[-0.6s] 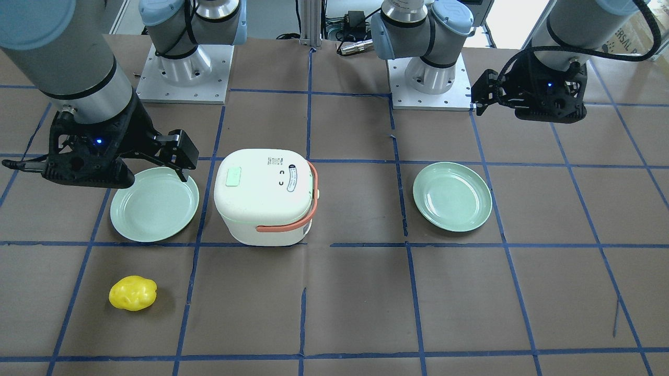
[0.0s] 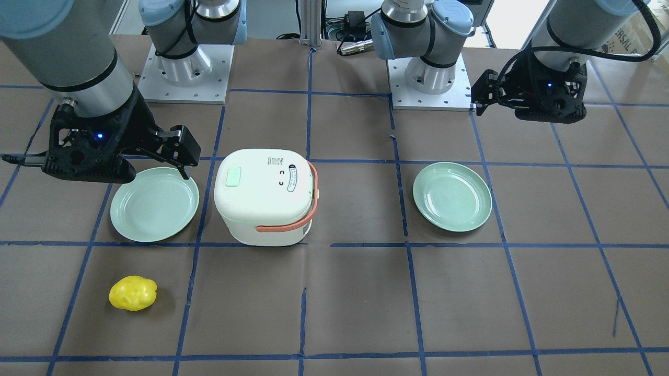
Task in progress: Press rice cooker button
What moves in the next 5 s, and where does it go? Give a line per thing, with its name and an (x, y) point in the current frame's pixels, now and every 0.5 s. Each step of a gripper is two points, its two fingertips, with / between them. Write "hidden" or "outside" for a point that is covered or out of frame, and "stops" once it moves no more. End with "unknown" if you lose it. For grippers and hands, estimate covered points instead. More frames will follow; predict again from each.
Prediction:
robot's right gripper: (185, 175)/(128, 171) (230, 183)/(178, 181) (239, 185)/(231, 184) (232, 183)/(232, 183) stops

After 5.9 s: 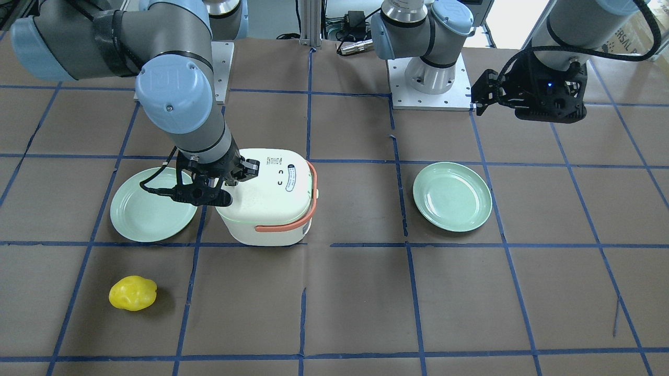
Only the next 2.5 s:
white rice cooker lid: (264, 185) (267, 173) (278, 165) (292, 161) (302, 158) (302, 158)
robot's right gripper: (232, 182)/(232, 182) (221, 167)/(221, 167) (207, 163)/(172, 159) (197, 161)/(140, 160) (197, 157)/(140, 159) (199, 155)/(142, 158)

